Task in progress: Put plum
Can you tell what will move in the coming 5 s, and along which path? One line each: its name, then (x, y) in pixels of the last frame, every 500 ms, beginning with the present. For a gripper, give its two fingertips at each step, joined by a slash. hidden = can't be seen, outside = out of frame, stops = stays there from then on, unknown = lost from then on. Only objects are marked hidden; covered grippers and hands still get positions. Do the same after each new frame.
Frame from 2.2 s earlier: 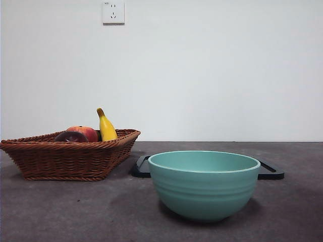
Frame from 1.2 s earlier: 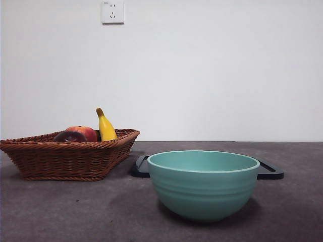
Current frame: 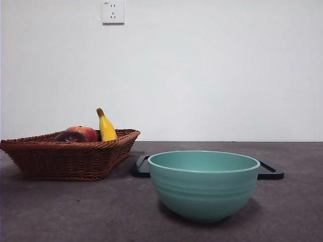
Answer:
dark red plum: (71, 147) (71, 147) (71, 147) (71, 147) (71, 147) (71, 147) (71, 147) (119, 91) (172, 89) (197, 158) (201, 177)
left gripper: outside outside outside outside (28, 79)/(64, 61) (58, 135)/(91, 130) (60, 151)/(85, 149) (107, 104)/(135, 89) (160, 103)/(191, 88) (184, 164)/(214, 167) (185, 177)/(219, 184)

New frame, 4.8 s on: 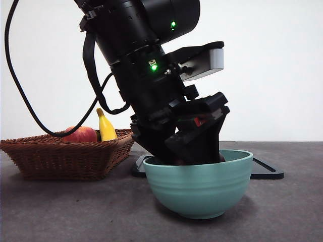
dark red plum: (198, 176) (204, 177) (205, 177) (205, 177) (205, 177) (205, 177) (205, 177) (205, 177) (205, 177) (205, 177) (205, 174)
left gripper: (185, 179)/(211, 185) (193, 152)/(231, 155) (171, 73)/(205, 67) (90, 27)/(114, 4) (54, 65)/(75, 12) (53, 64)/(72, 8) stops
right gripper: outside outside outside outside outside outside (272, 63)/(304, 96) (246, 125)/(281, 141) (232, 158)/(260, 165) (230, 172)/(246, 173) (231, 170)/(241, 169)

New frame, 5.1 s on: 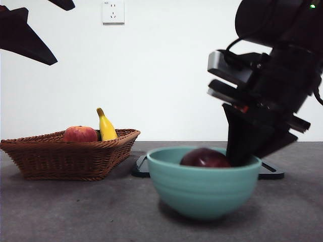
dark red plum: (205, 173) (189, 106) (196, 103) (202, 130) (203, 142) (203, 147) stops
teal bowl: (204, 183) (186, 111) (192, 108) (198, 134) (200, 147) (200, 152) stops
right gripper: (231, 169)/(241, 168) (211, 107)/(220, 108) (213, 104)/(220, 105) (218, 130)/(224, 130) (220, 142)/(225, 142) (220, 147)/(225, 147) (216, 146)/(228, 149) (222, 103)/(236, 106) (239, 39)/(253, 46) (276, 0)/(292, 1) (308, 1)/(318, 17)

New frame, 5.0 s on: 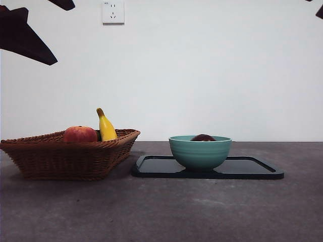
dark red plum: (203, 148) (203, 148) (203, 148) (203, 148) (203, 148) (203, 148) (203, 148) (203, 148) (203, 148) (198, 128) (156, 32)
left gripper: (55, 64)/(73, 8) (55, 64)/(73, 8) (56, 63)/(74, 7) (66, 56)/(85, 6) (118, 41)/(141, 11) (173, 65)/(199, 44) (190, 121)/(218, 114) (196, 143)/(221, 141) (195, 150)/(219, 150) (190, 130)/(211, 129) (159, 42)/(184, 35)
right gripper: (308, 0)/(317, 16) (312, 11)/(322, 32) (308, 10)/(318, 31) (308, 10)/(318, 31) (308, 10)/(318, 31) (308, 10)/(318, 31) (308, 10)/(318, 31) (311, 11)/(321, 32) stops

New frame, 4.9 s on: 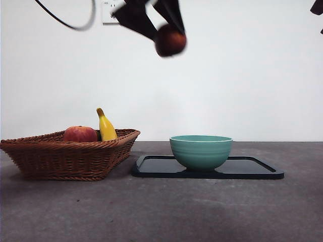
dark red plum: (170, 40) (104, 1) (72, 71) (72, 141) (78, 147) stops
left gripper: (159, 42)/(184, 35) outside (58, 68)/(87, 66) (64, 140)/(86, 140) (60, 146)/(88, 147) (53, 78)/(85, 72) (46, 37)/(69, 0) (33, 38)/(53, 0) stops
right gripper: (312, 11)/(321, 32) (312, 11)/(321, 32) (312, 11)/(321, 32) (311, 11)/(321, 32) (311, 11)/(321, 32) (307, 9)/(316, 30) (304, 8)/(313, 28) (301, 9)/(313, 30) (290, 18)/(309, 38) (265, 35)/(289, 53) (232, 71)/(255, 83)

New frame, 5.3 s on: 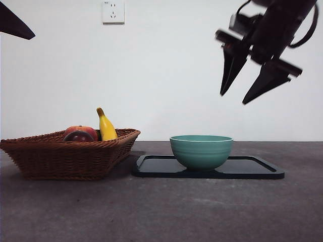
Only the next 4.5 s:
teal bowl: (201, 153) (201, 153) (202, 153) (202, 146) (205, 111) (218, 53) (221, 61) (214, 122) (208, 171) (205, 183)
right gripper: (222, 95)/(244, 103) (217, 131)/(238, 138) (220, 148)/(235, 151) (224, 142)/(228, 142) (227, 107)/(232, 108) (243, 47)/(250, 51) (248, 51)/(257, 56) (239, 109)/(250, 111) (232, 156)/(244, 155) (224, 168)/(246, 167)

